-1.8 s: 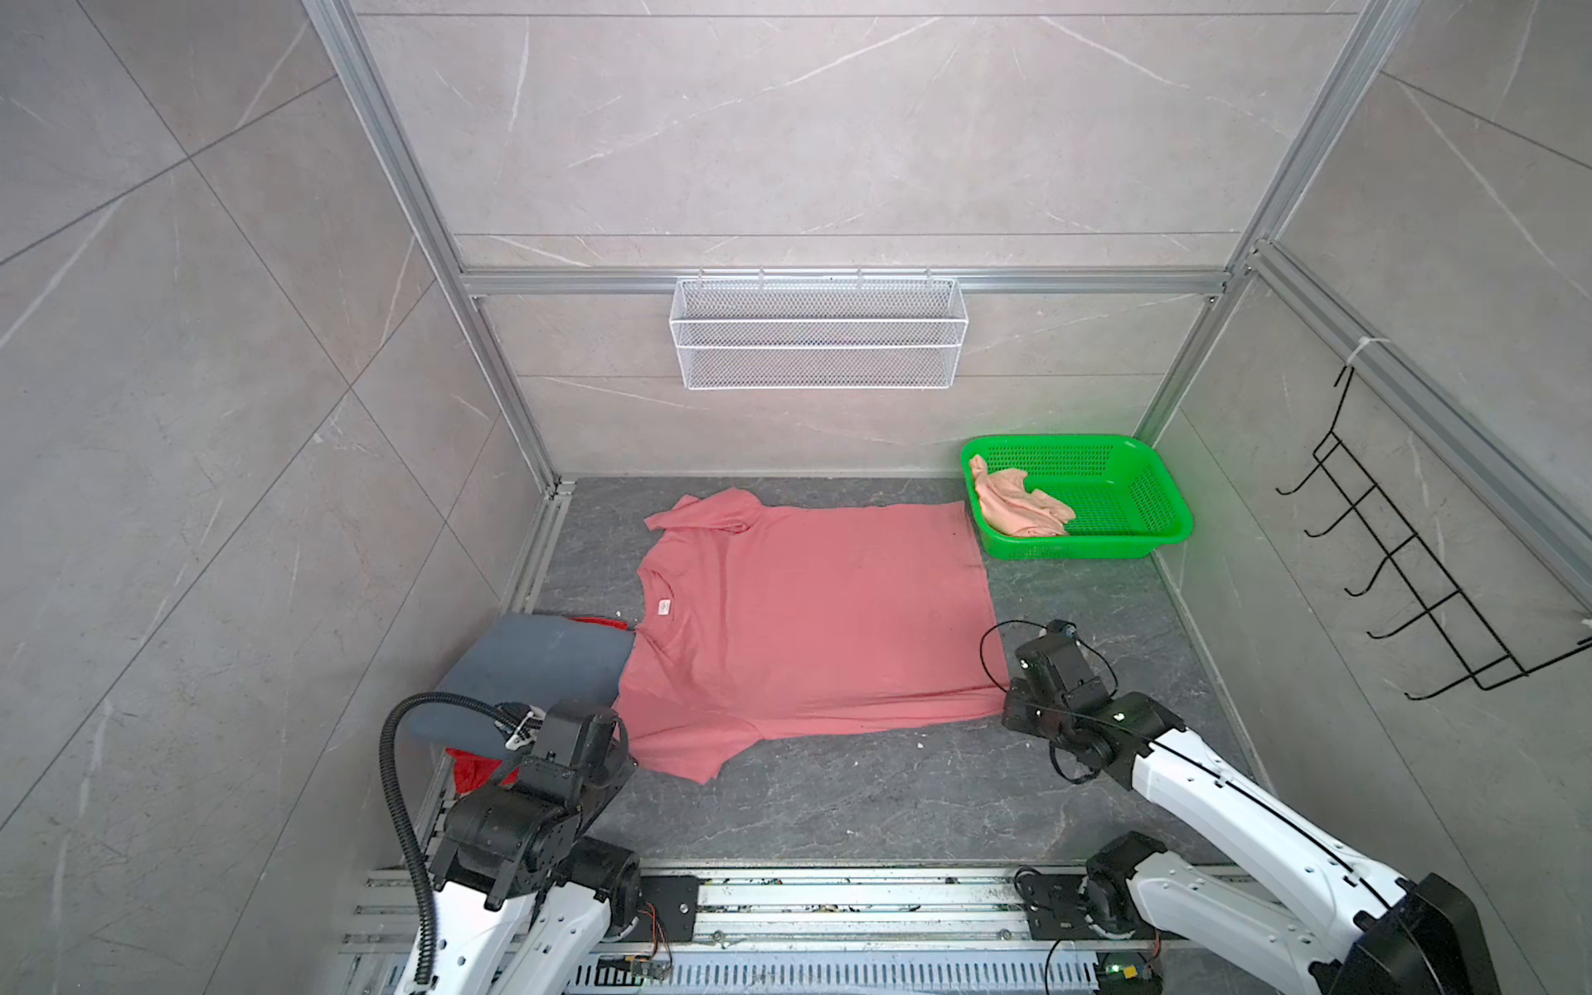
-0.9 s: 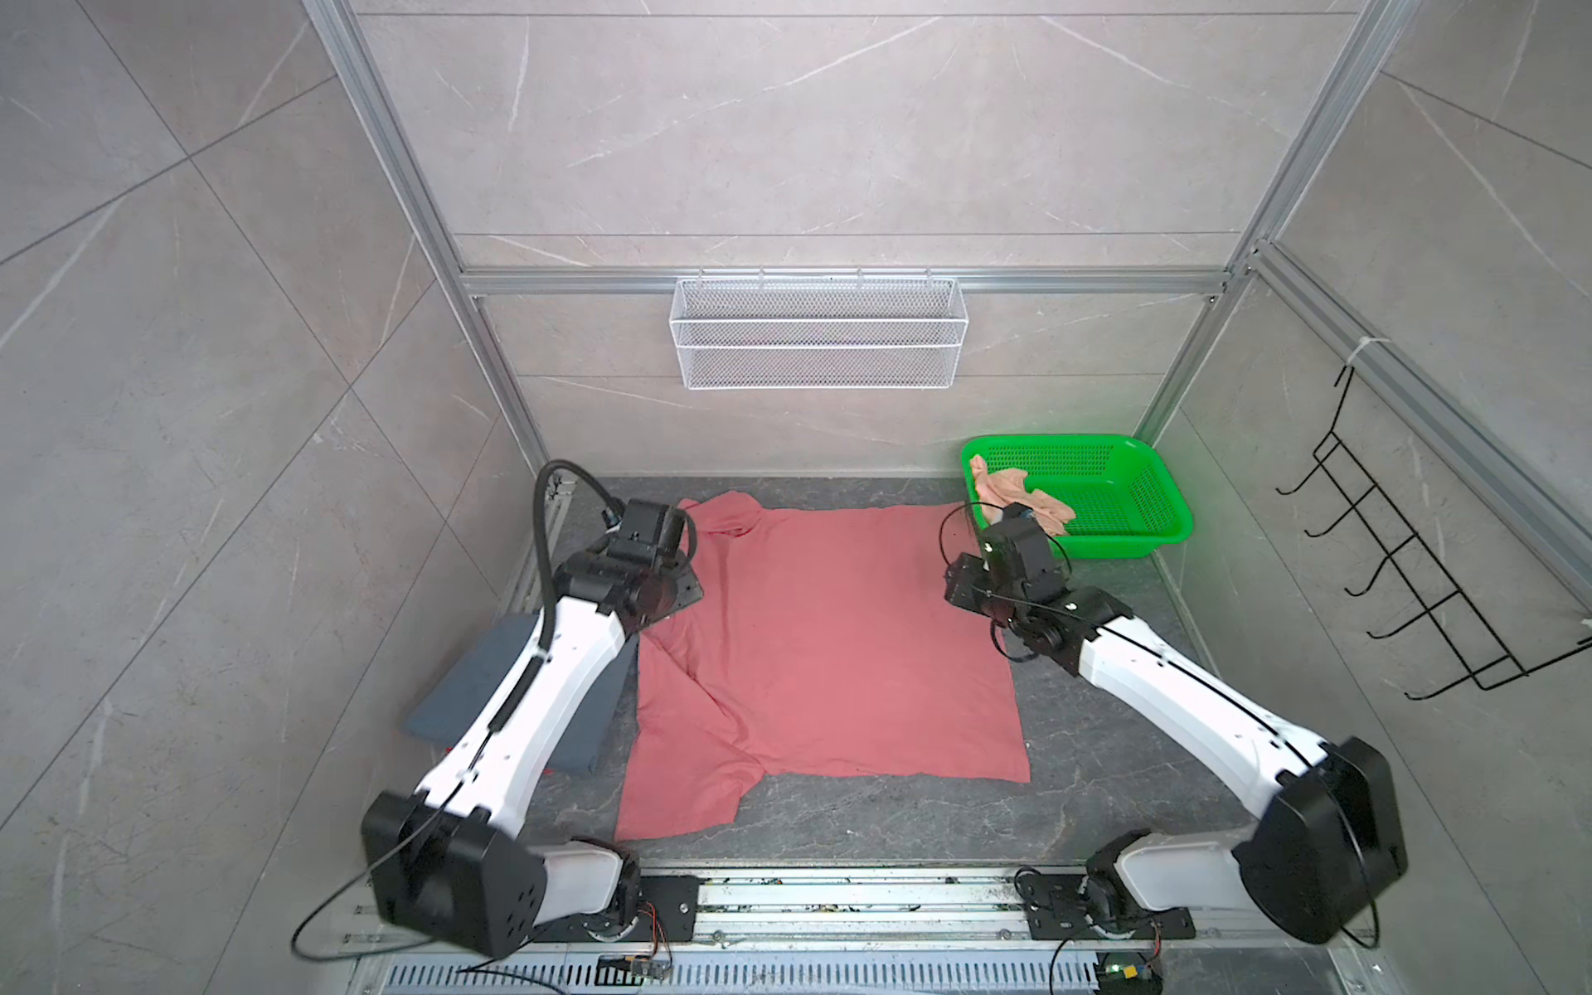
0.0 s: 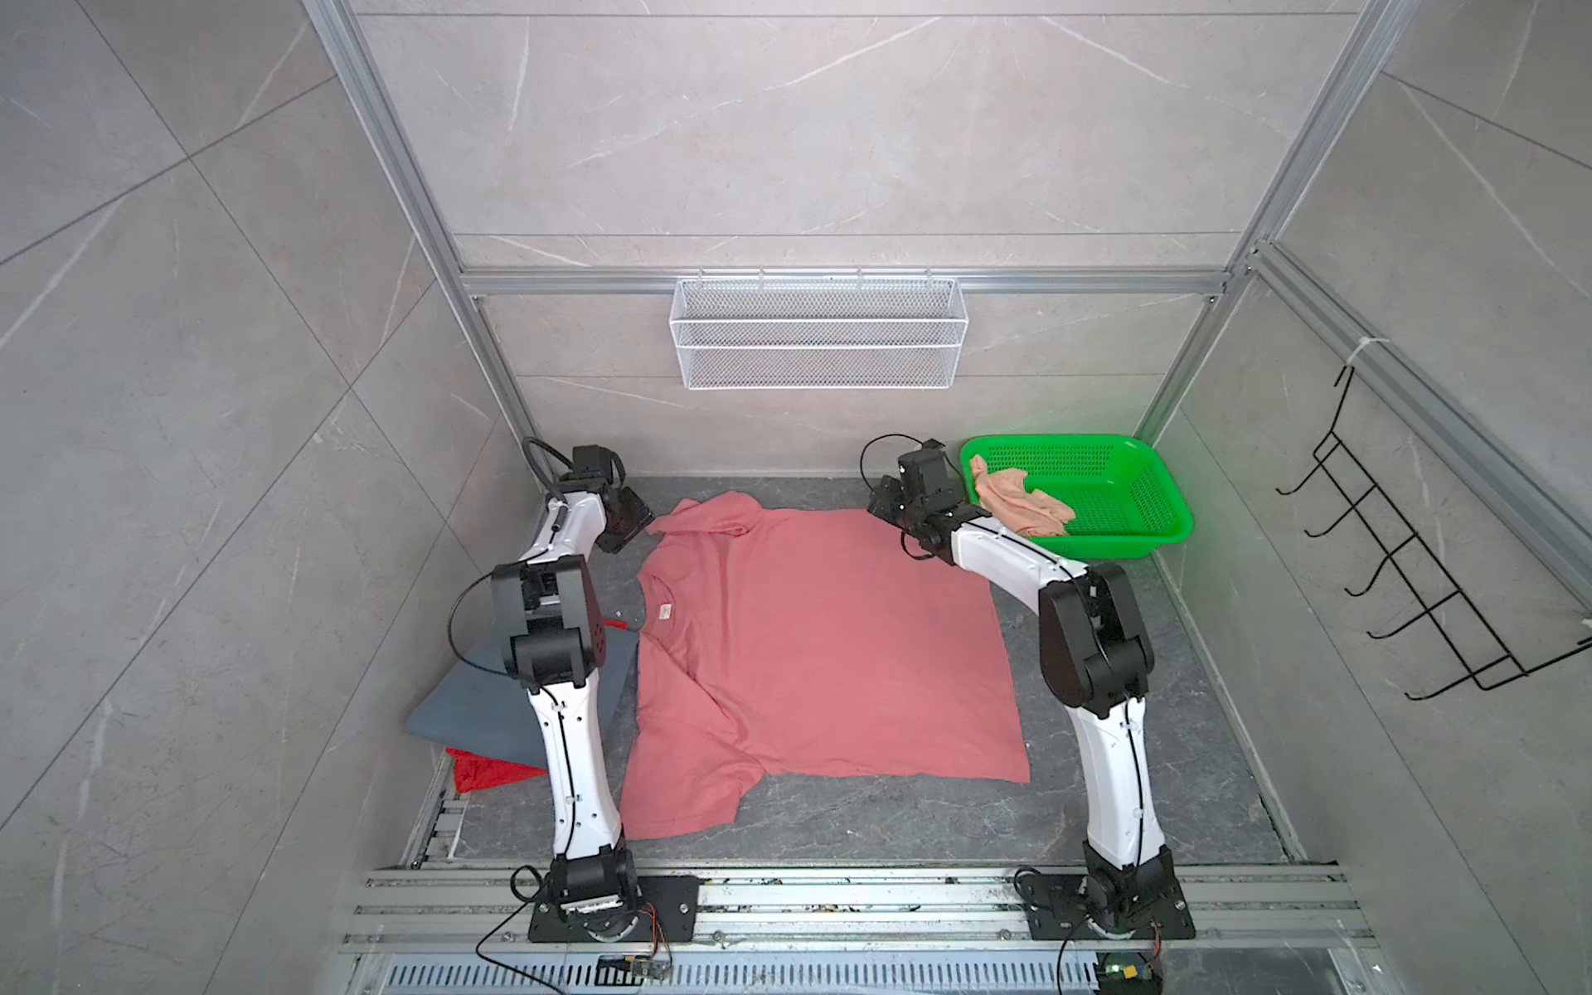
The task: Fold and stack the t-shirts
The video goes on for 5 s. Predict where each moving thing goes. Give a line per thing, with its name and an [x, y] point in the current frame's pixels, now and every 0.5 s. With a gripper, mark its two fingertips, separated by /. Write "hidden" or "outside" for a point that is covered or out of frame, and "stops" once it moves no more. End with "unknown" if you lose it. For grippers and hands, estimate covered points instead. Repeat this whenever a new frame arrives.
robot's left gripper: [631, 536]/[651, 518] [649, 531]/[656, 522] [651, 508]/[651, 507] [649, 483]/[650, 483] [657, 486]/[658, 485] [658, 471]/[658, 470] [660, 470]/[661, 469] [661, 446]/[662, 445] stops
robot's right gripper: [872, 490]/[898, 502] [889, 472]/[914, 487] [923, 467]/[949, 481] [946, 485]/[974, 498] [936, 495]/[968, 510] [936, 501]/[966, 517] [934, 497]/[960, 512] [937, 504]/[947, 510] [912, 526]/[931, 532] [911, 511]/[942, 519] [923, 485]/[954, 497]

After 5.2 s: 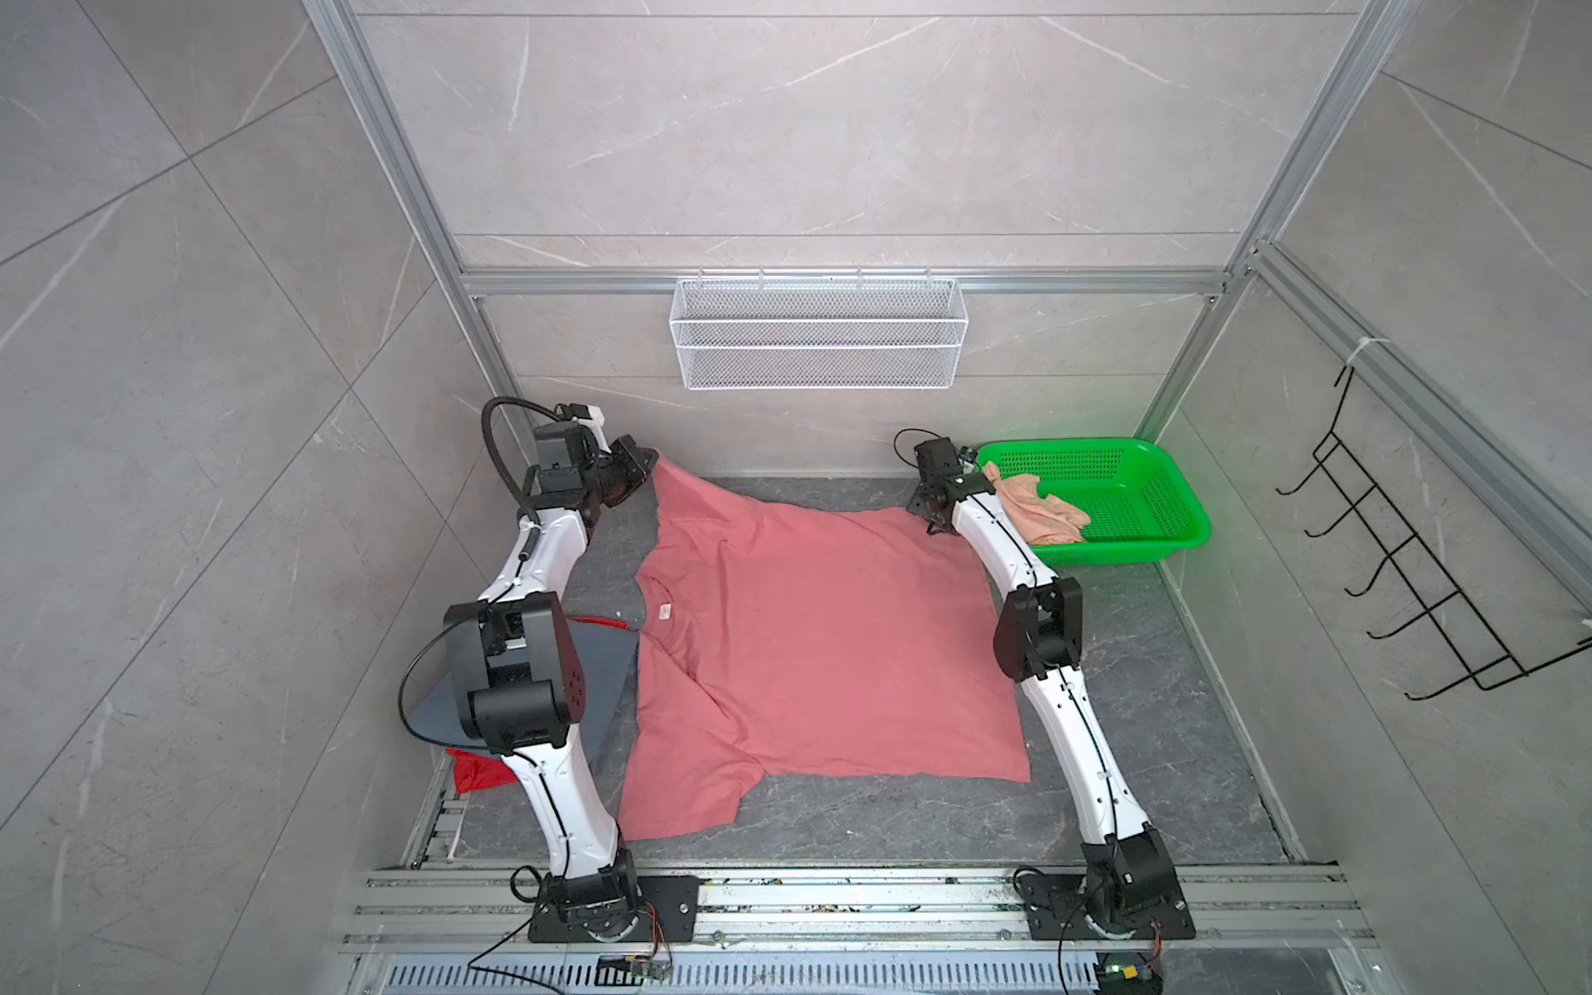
robot's left gripper: [655, 453]/[656, 453] [629, 431]/[630, 431] [623, 484]/[624, 484] [618, 493]/[619, 492] [618, 484]/[619, 483] [630, 446]/[631, 446] [642, 462]/[643, 461] [637, 536]/[638, 535] [607, 604]/[628, 586] [705, 592]/[726, 580] [712, 601]/[731, 590]
robot's right gripper: [924, 501]/[952, 515] [922, 517]/[950, 531] [910, 534]/[937, 546] [922, 546]/[928, 548] [921, 539]/[923, 539] [952, 459]/[954, 459] [951, 474]/[953, 475] [965, 529]/[966, 530] [972, 541]/[1003, 555] [924, 556]/[951, 568] [914, 566]/[941, 579]

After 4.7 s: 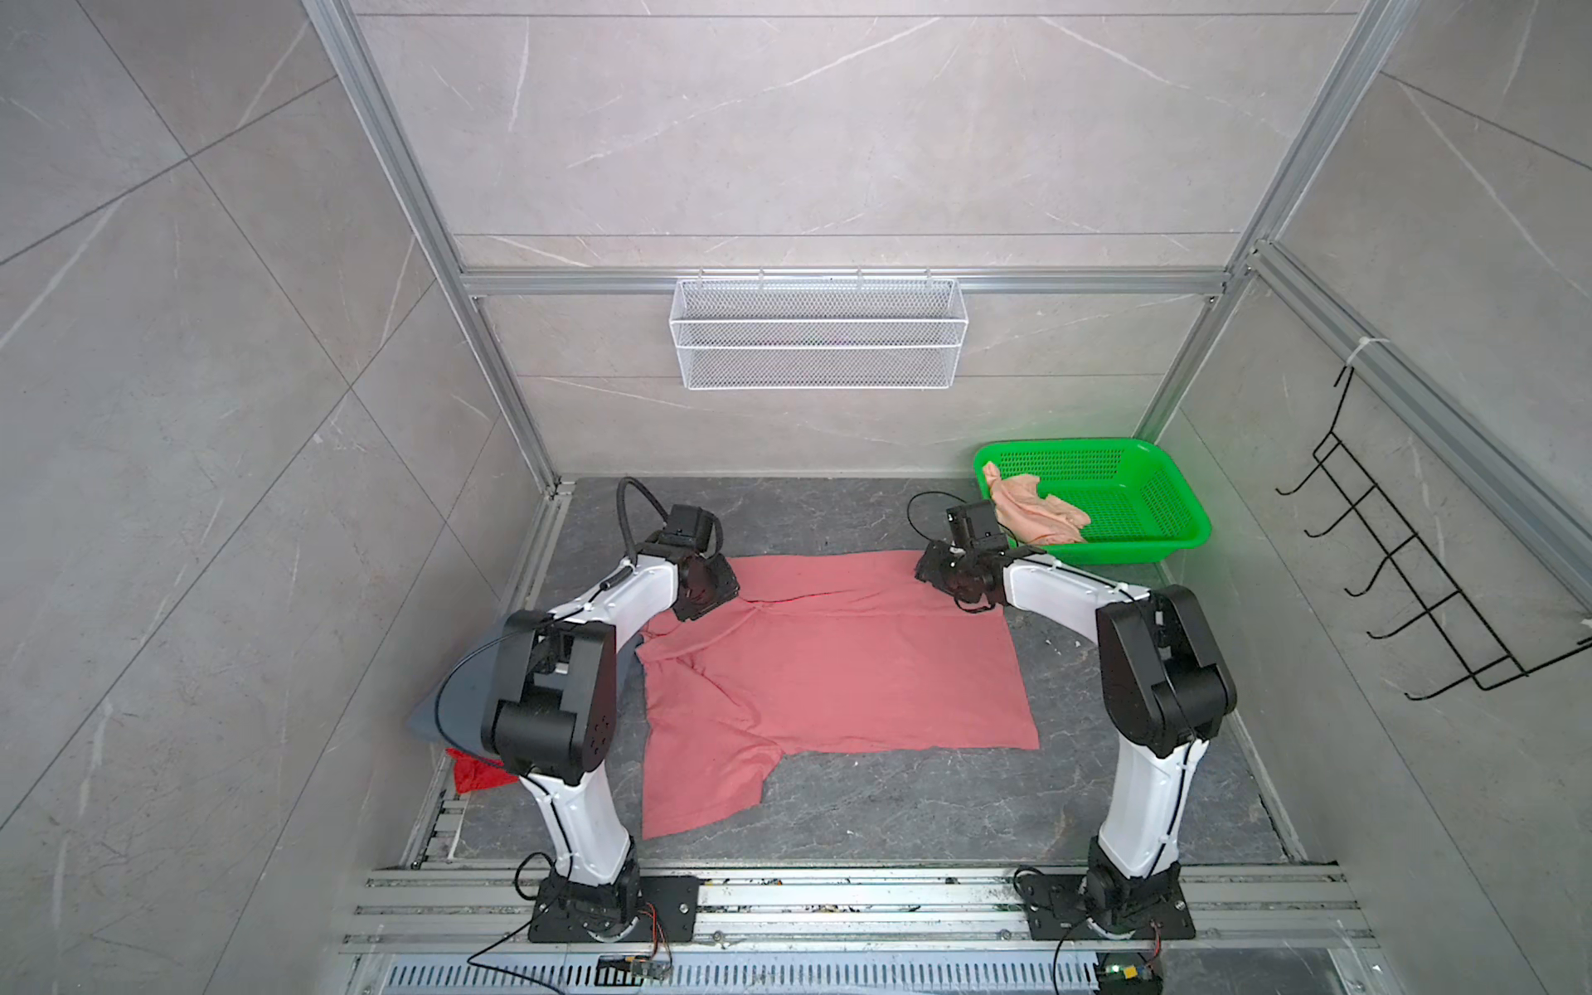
coral pink t-shirt: [823, 667] [823, 667] [823, 667] [823, 667] [823, 667] [820, 657] [809, 621] [803, 602] stops
robot's left gripper: [711, 601]/[731, 590] [719, 596]/[728, 591] [739, 599]/[740, 599] [751, 601]/[773, 593] [701, 602]/[722, 593] [714, 628]/[733, 617] [712, 574]/[728, 562] [704, 525]/[723, 515] [658, 614]/[682, 600] [655, 740]/[677, 722] [661, 762]/[675, 749]
robot's right gripper: [918, 565]/[945, 578] [913, 564]/[940, 576] [912, 565]/[938, 579] [918, 569]/[944, 582] [915, 561]/[942, 574] [908, 580]/[937, 592] [889, 532]/[915, 545] [882, 504]/[911, 511] [949, 523]/[988, 534] [978, 648]/[1020, 665] [972, 662]/[1013, 684]

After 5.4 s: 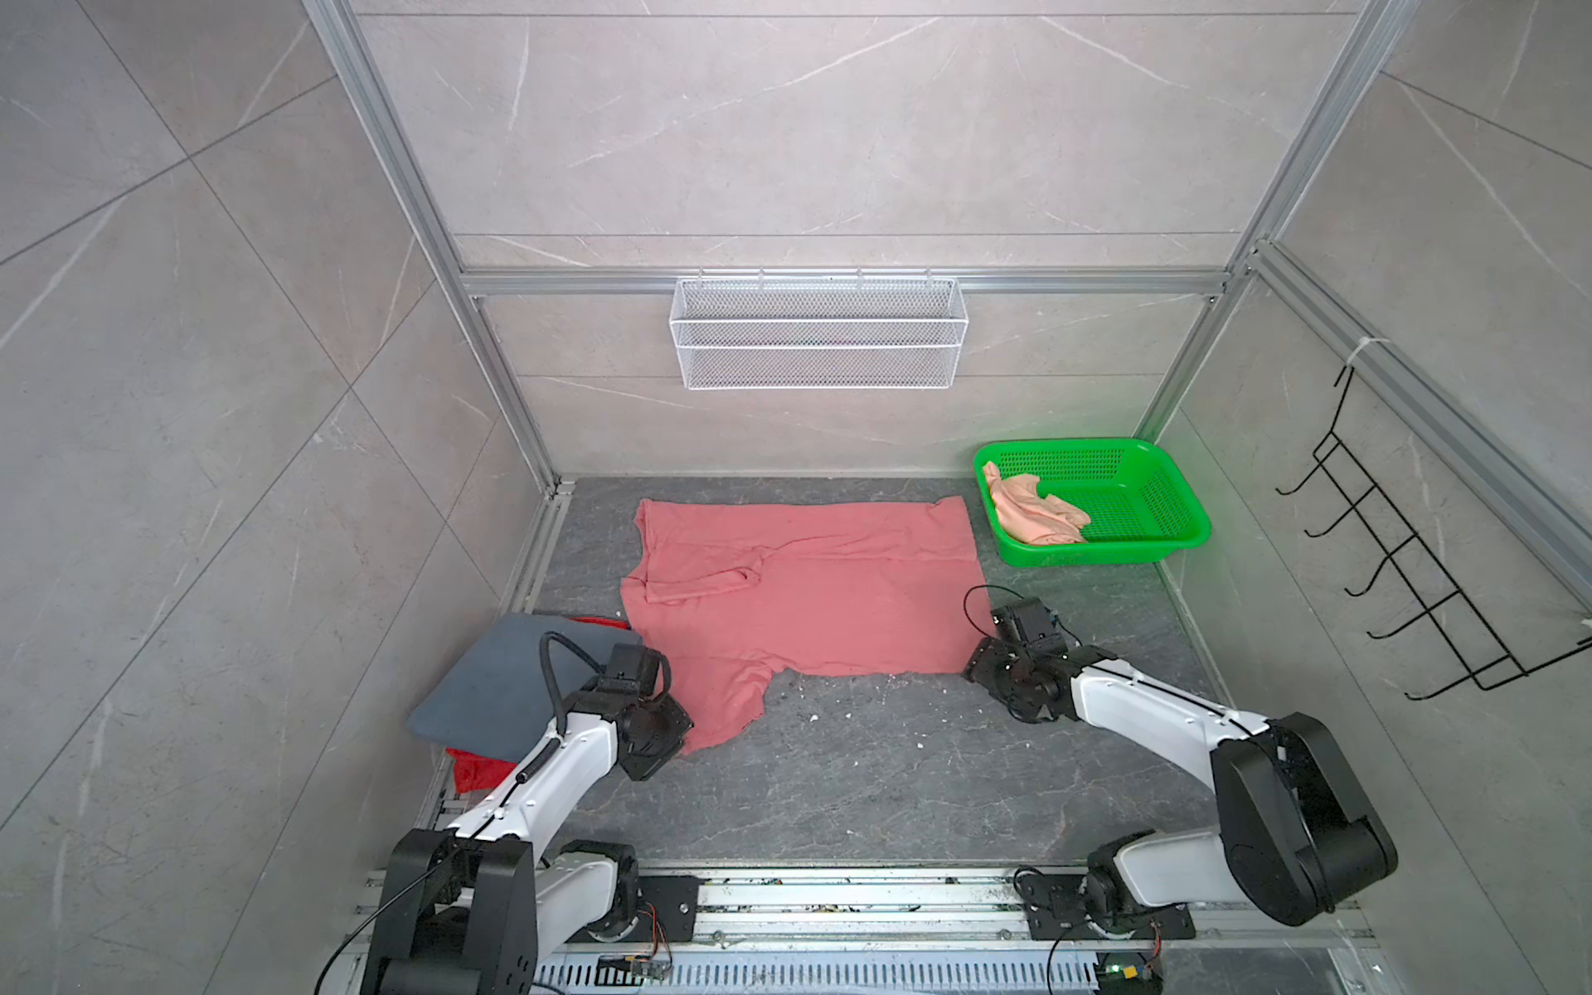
coral pink t-shirt: [803, 599] [805, 599] [811, 605] [818, 602] [820, 581] stops
robot's left gripper: [676, 744]/[677, 743] [677, 731]/[678, 730] [664, 717]/[666, 716] [666, 662]/[668, 661] [683, 542]/[684, 542] [669, 514]/[678, 508] [665, 522]/[683, 508] [711, 596]/[726, 583] [731, 592]/[741, 583] [763, 538]/[764, 538] [770, 533]/[789, 523]
robot's right gripper: [969, 666]/[1006, 691] [975, 646]/[991, 662] [997, 673]/[998, 674] [989, 638]/[990, 639] [989, 605]/[990, 606] [982, 575]/[995, 588] [987, 542]/[1012, 566] [1001, 572]/[1031, 596] [1003, 584]/[1035, 608] [1000, 588]/[1032, 612] [982, 590]/[1012, 613]

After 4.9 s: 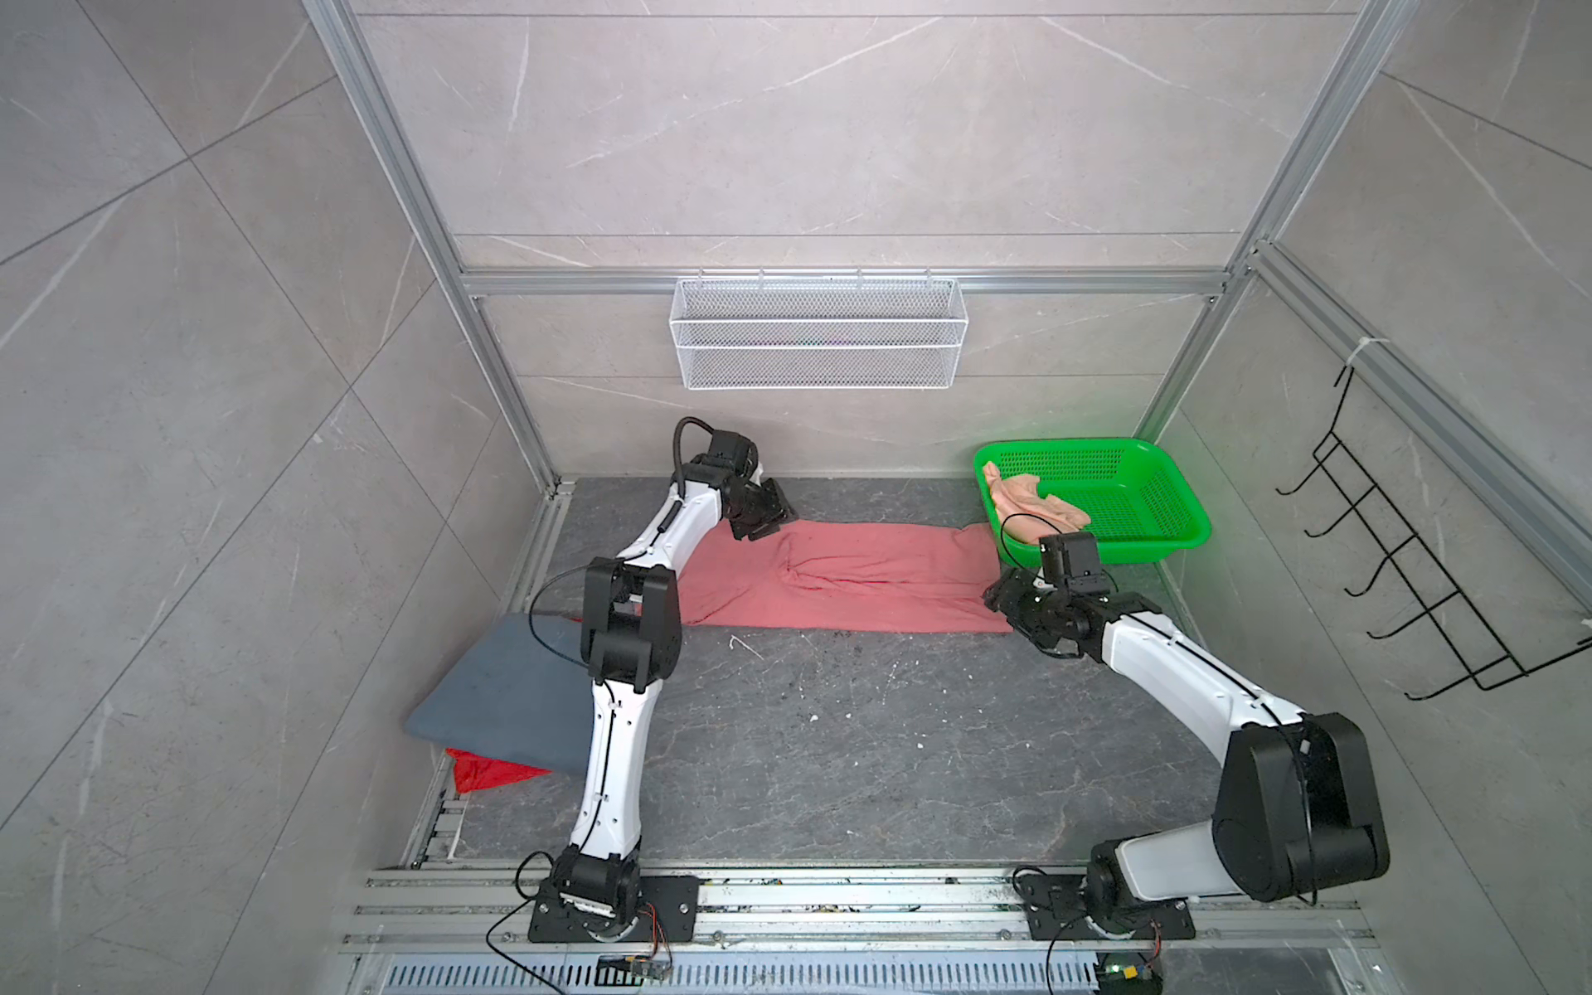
coral pink t-shirt: [826, 575] [826, 575] [826, 575] [823, 585] [823, 622] [831, 657] [832, 651] [836, 640] [845, 635] stops
robot's left gripper: [780, 526]/[797, 515] [733, 568]/[754, 557] [722, 585]/[741, 571] [713, 573]/[730, 557] [752, 537]/[769, 524] [793, 556]/[817, 546] [774, 586]/[800, 577] [807, 564]/[831, 554] [809, 577]/[833, 568] [802, 657]/[830, 649] [809, 726]/[837, 717]
robot's right gripper: [985, 593]/[1015, 616] [940, 563]/[969, 582] [910, 557]/[940, 572] [897, 569]/[927, 580] [822, 691]/[854, 700] [826, 706]/[864, 712] [849, 724]/[888, 729] [852, 720]/[890, 731] [879, 720]/[918, 730] [890, 717]/[930, 727] [903, 737]/[942, 748]

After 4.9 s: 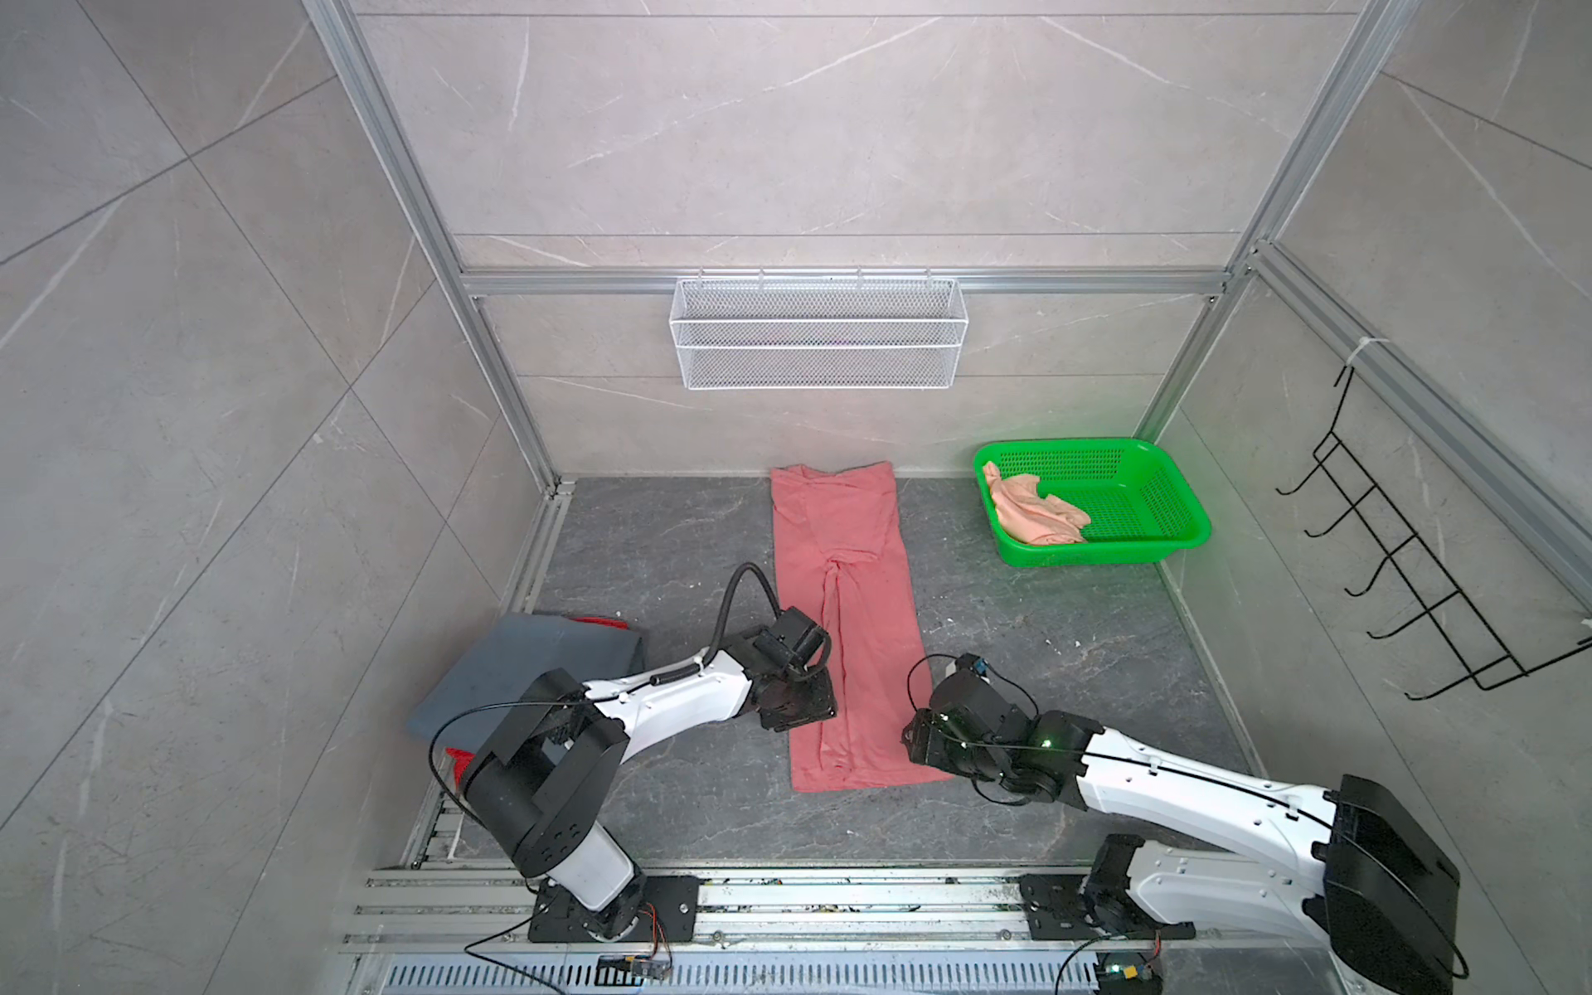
robot's left gripper: [808, 717]/[836, 708] [823, 737]/[838, 732] [862, 725]/[864, 725] [849, 732]/[876, 731] [772, 787]/[802, 781] [800, 775]/[801, 775] [834, 775]/[836, 775] [813, 660]/[815, 659] [806, 612]/[813, 609] [770, 617]/[795, 606] [773, 721]/[797, 707]
robot's right gripper: [903, 736]/[943, 746] [904, 739]/[943, 751] [910, 748]/[948, 760] [923, 742]/[962, 756] [923, 757]/[964, 767] [926, 763]/[929, 764] [917, 757]/[920, 757] [923, 646]/[925, 646] [904, 612]/[914, 615] [916, 610]/[946, 619] [939, 703]/[969, 717]

